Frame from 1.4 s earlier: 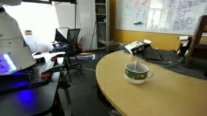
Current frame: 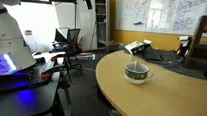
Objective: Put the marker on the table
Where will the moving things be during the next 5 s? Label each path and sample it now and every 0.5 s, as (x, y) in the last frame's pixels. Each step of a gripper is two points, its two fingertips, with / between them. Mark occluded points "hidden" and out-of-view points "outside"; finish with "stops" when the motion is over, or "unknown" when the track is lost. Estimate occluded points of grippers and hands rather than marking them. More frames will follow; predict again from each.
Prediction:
white marker with blue cap: (136, 70) (136, 70) (136, 70) (136, 70) (136, 70) (136, 70) (136, 70) (136, 70) (136, 70) (136, 70) (133, 58)
gripper: outside/(91, 8) (123, 26)/(109, 27) (133, 40)/(118, 39) (133, 41)/(118, 40) (136, 44)/(120, 44) (142, 55)/(126, 54) (141, 65)/(134, 64) (139, 68)/(134, 67) (139, 69)/(134, 68) (138, 70)/(135, 69) (138, 57)/(134, 56)

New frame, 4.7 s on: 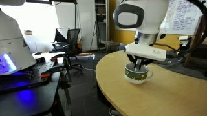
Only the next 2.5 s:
white marker with blue cap: (137, 70) (130, 53) (116, 48) (122, 57) (126, 69) hidden
gripper: (139, 68)/(135, 67) (134, 52)/(130, 52) (117, 47)/(114, 47) (125, 60)/(122, 59) (129, 68)/(126, 67) (137, 60)/(127, 57)

